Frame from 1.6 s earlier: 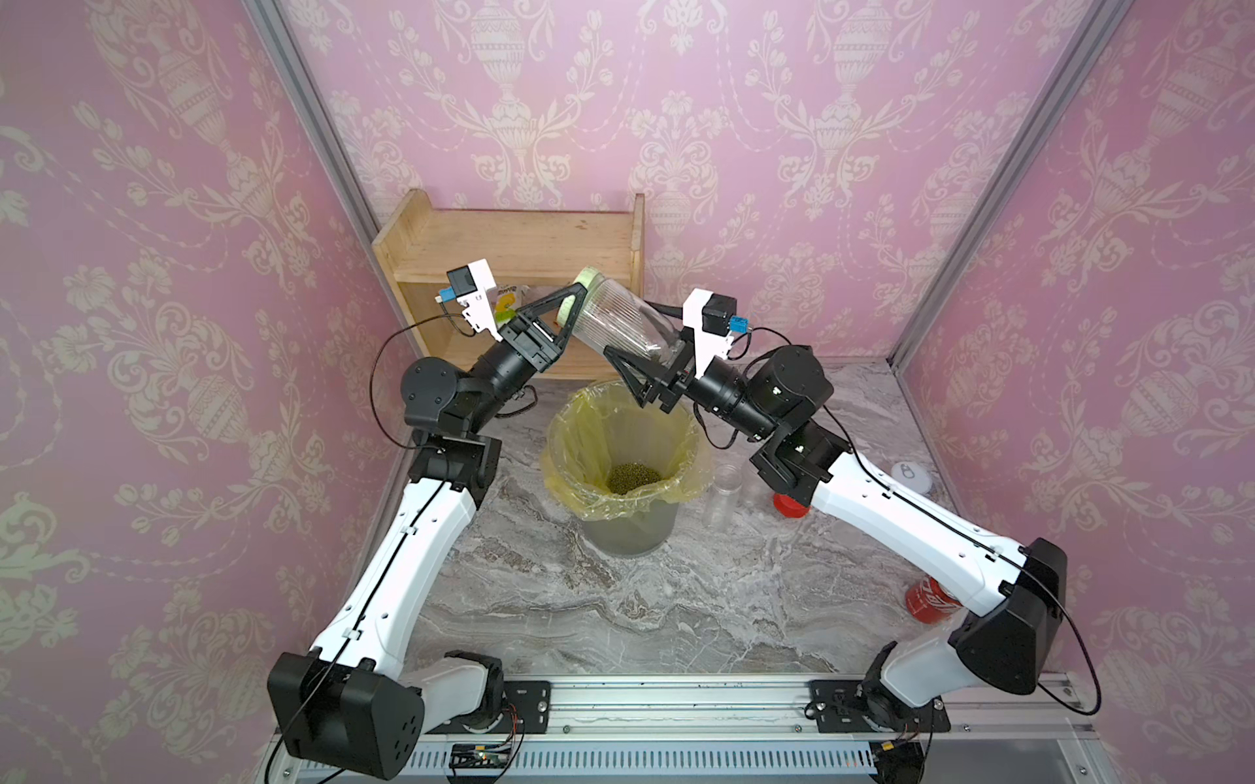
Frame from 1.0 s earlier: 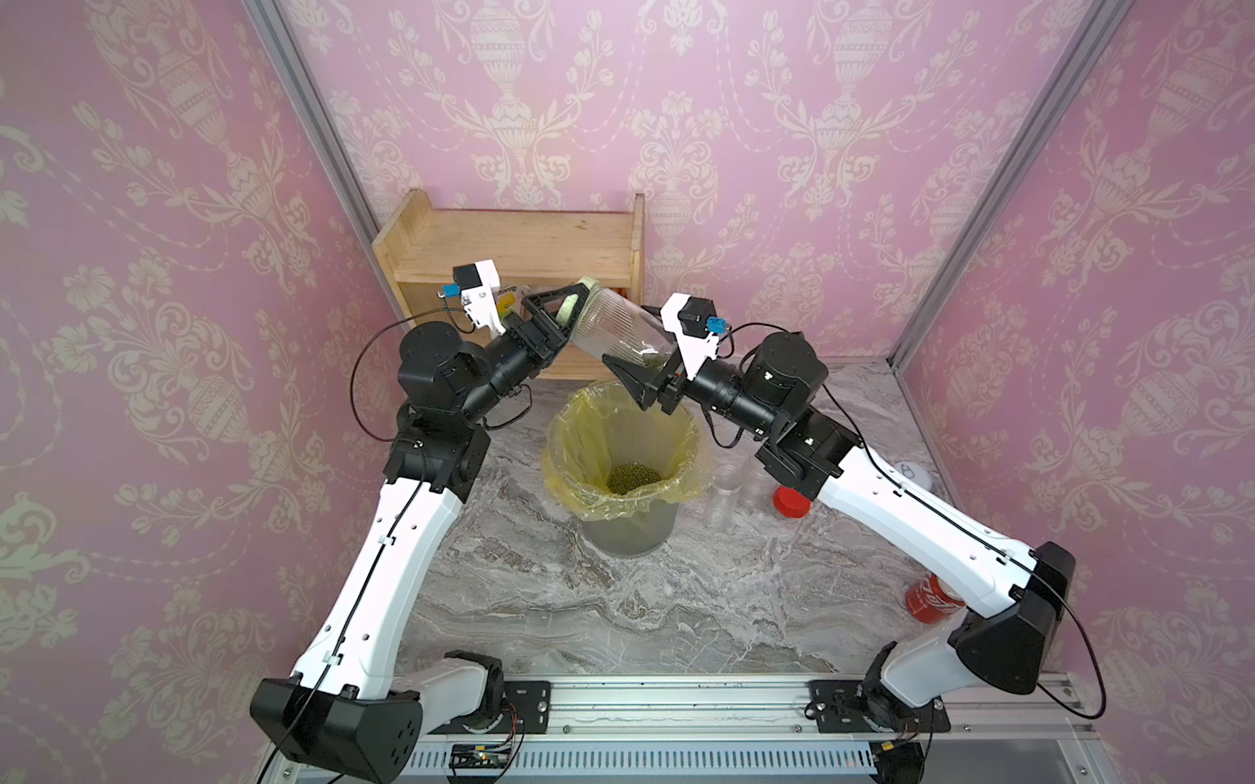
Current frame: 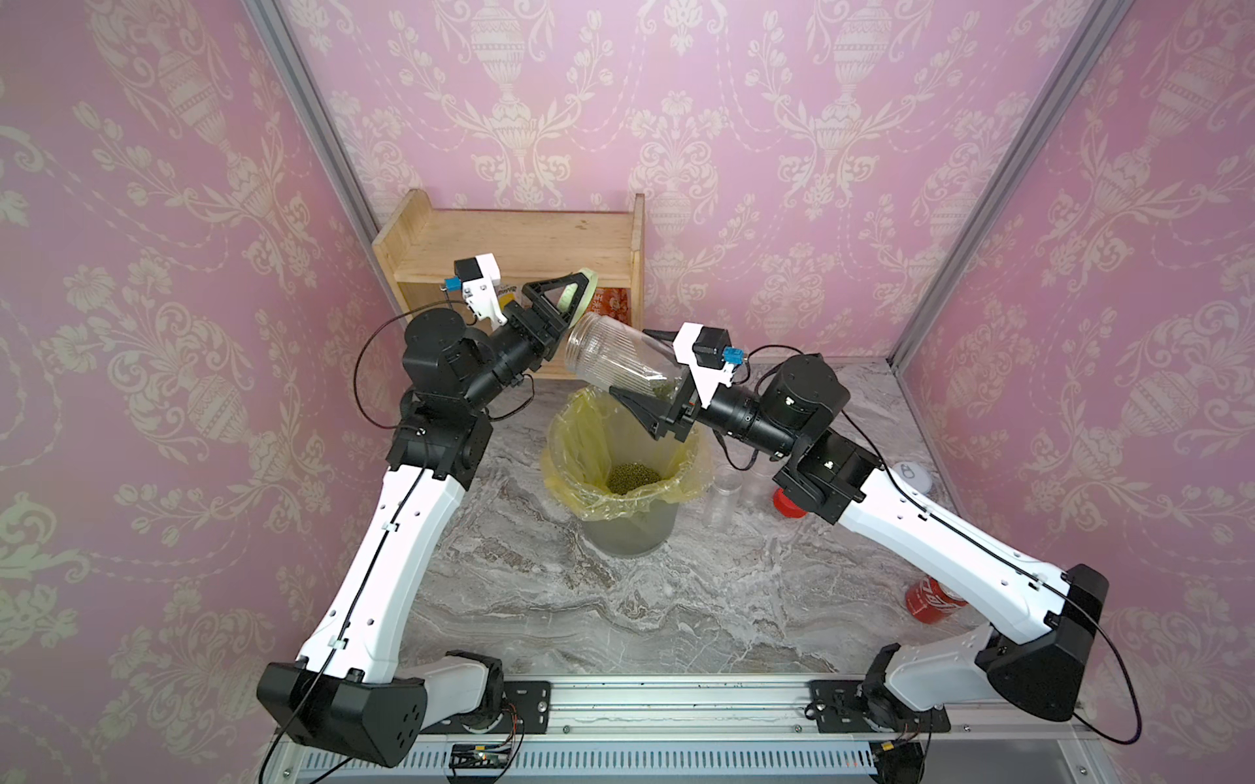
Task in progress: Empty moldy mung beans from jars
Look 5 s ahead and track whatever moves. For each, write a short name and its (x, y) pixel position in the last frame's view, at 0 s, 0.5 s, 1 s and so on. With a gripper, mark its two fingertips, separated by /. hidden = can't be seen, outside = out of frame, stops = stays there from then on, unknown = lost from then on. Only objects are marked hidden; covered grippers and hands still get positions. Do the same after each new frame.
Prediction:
clear plastic jar: (625, 361) (646, 369) (661, 374) (661, 384) (661, 400) (658, 406) (643, 406) (641, 415) (641, 403) (645, 405) (652, 416)
light green jar lid: (577, 294) (526, 371) (492, 447) hidden hidden (498, 537) stops
robot's left gripper: (571, 306)/(584, 279) (505, 364)/(540, 347) (467, 458)/(513, 440) (466, 513)/(509, 492) (470, 529)/(513, 504) (459, 504)/(507, 478) (463, 501)/(513, 478) (464, 497)/(514, 476) (461, 491)/(511, 469) (465, 482)/(516, 462) (466, 468)/(519, 451)
robot's right gripper: (611, 388)/(641, 337) (639, 395)/(671, 344) (645, 397)/(676, 353) (644, 405)/(675, 362) (645, 420)/(675, 380) (646, 420)/(678, 389) (624, 414)/(661, 391) (621, 411)/(660, 387) (627, 412)/(667, 388) stops

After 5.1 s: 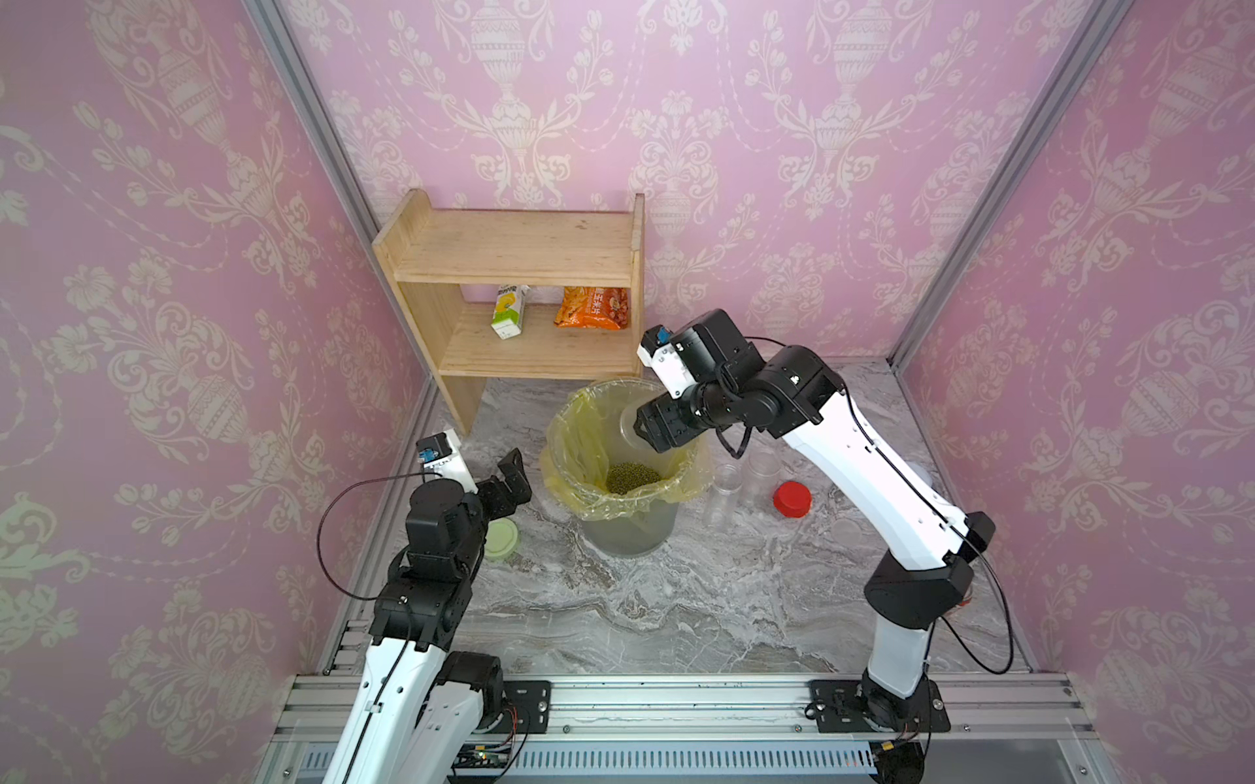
clear plastic jar: (653, 417) (640, 401) (622, 359) (612, 345) (605, 338) (598, 329) (587, 322) (581, 318) stops
robot's left gripper: (466, 469)/(519, 453) (476, 446)/(525, 430) (528, 388)/(539, 361) (559, 331)/(559, 310) (568, 325)/(558, 301) (572, 313)/(557, 289) (579, 311)/(560, 285) (580, 303)/(560, 280) (579, 299)/(563, 275) (568, 298)/(566, 279) (568, 305)/(572, 288)
robot's right gripper: (638, 427)/(677, 403) (622, 413)/(659, 392) (608, 370)/(644, 344) (592, 362)/(627, 332) (586, 357)/(621, 324) (580, 348)/(615, 314) (563, 344)/(597, 309) (557, 338)/(592, 303) (558, 334)/(592, 299) (556, 338)/(587, 303) (560, 345)/(589, 313)

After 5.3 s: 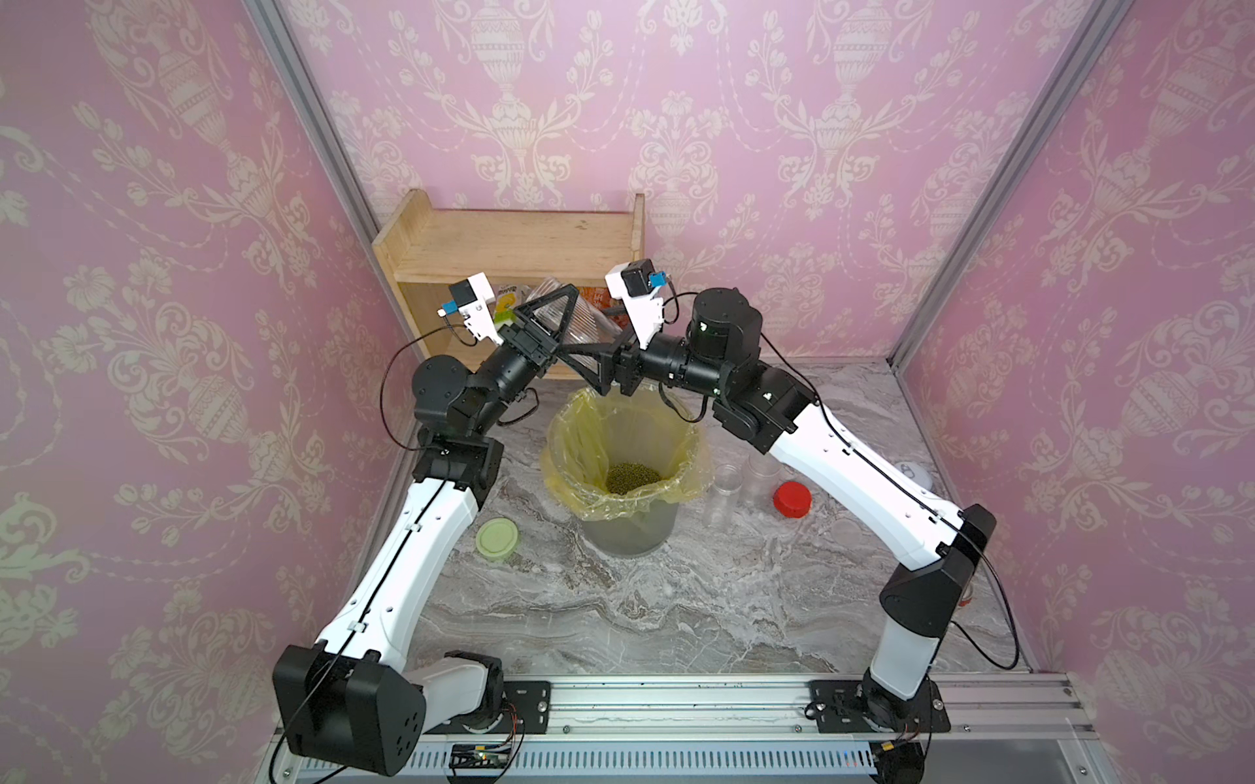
clear plastic jar: (573, 321) (574, 324) (575, 325) (575, 325) (576, 330) (572, 343) (555, 361) (517, 397) (488, 440) (488, 478) hidden
robot's left gripper: (570, 307)/(575, 289) (574, 310)/(577, 291) (577, 314)/(580, 294) (576, 311)/(581, 293) (576, 315)/(584, 298) (570, 319)/(583, 305) (540, 331)/(563, 327) (513, 373)/(552, 370) (471, 423)/(519, 417) (475, 461)/(520, 452) (494, 470)/(536, 463)
robot's right gripper: (562, 347)/(592, 316) (566, 348)/(596, 319) (570, 349)/(600, 322) (572, 349)/(605, 320) (574, 353)/(608, 326) (596, 356)/(630, 329) (625, 337)/(666, 318) (642, 336)/(686, 317) (657, 340)/(701, 320) (661, 342)/(705, 324) (657, 357)/(700, 340)

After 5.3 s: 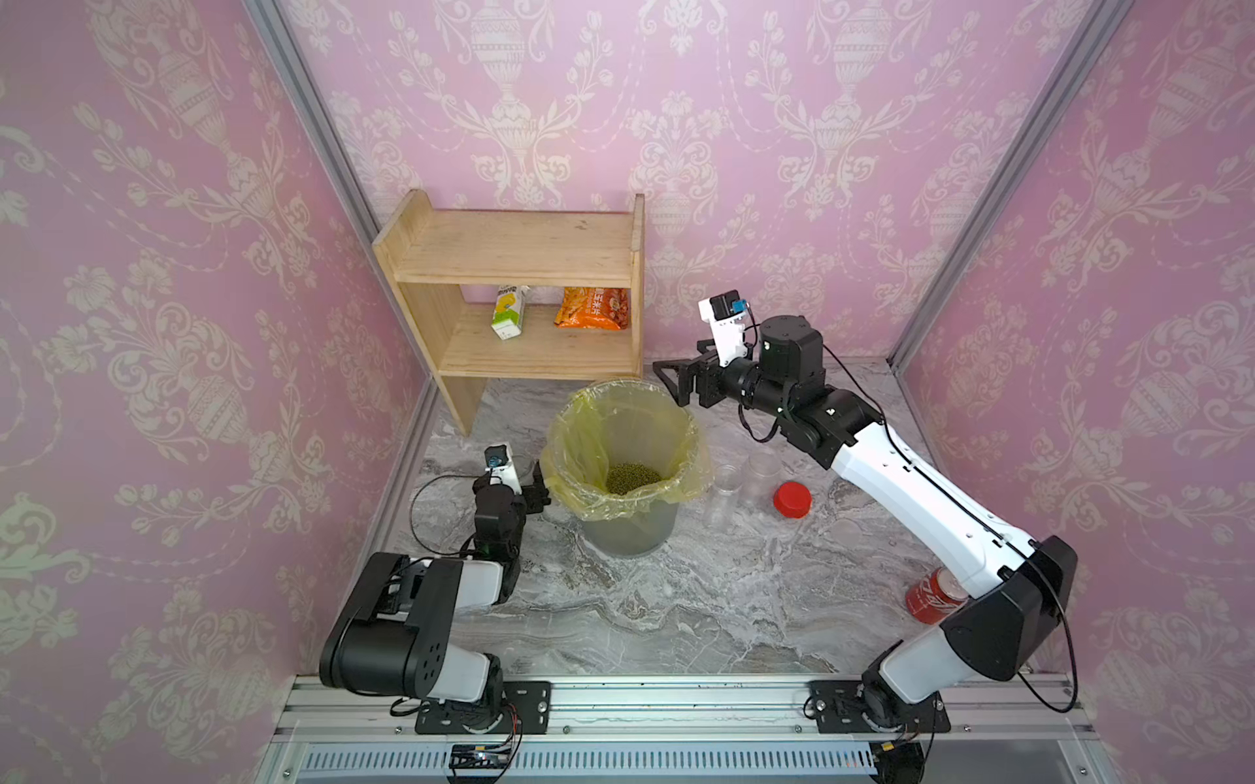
robot's left gripper: (498, 467)/(539, 462) (498, 458)/(539, 454) (488, 449)/(538, 444) (486, 452)/(536, 447) (481, 452)/(534, 447) (469, 456)/(524, 450) (452, 479)/(509, 467) (460, 479)/(515, 471) (476, 468)/(528, 464) (481, 478)/(532, 475) (480, 480)/(531, 477)
robot's right gripper: (655, 365)/(697, 345) (661, 381)/(704, 362) (666, 377)/(709, 359) (668, 385)/(711, 367) (680, 386)/(724, 367) (710, 410)/(759, 393) (785, 434)/(845, 430) (828, 464)/(886, 472) (828, 470)/(881, 480) (805, 463)/(855, 467) (801, 460)/(850, 463)

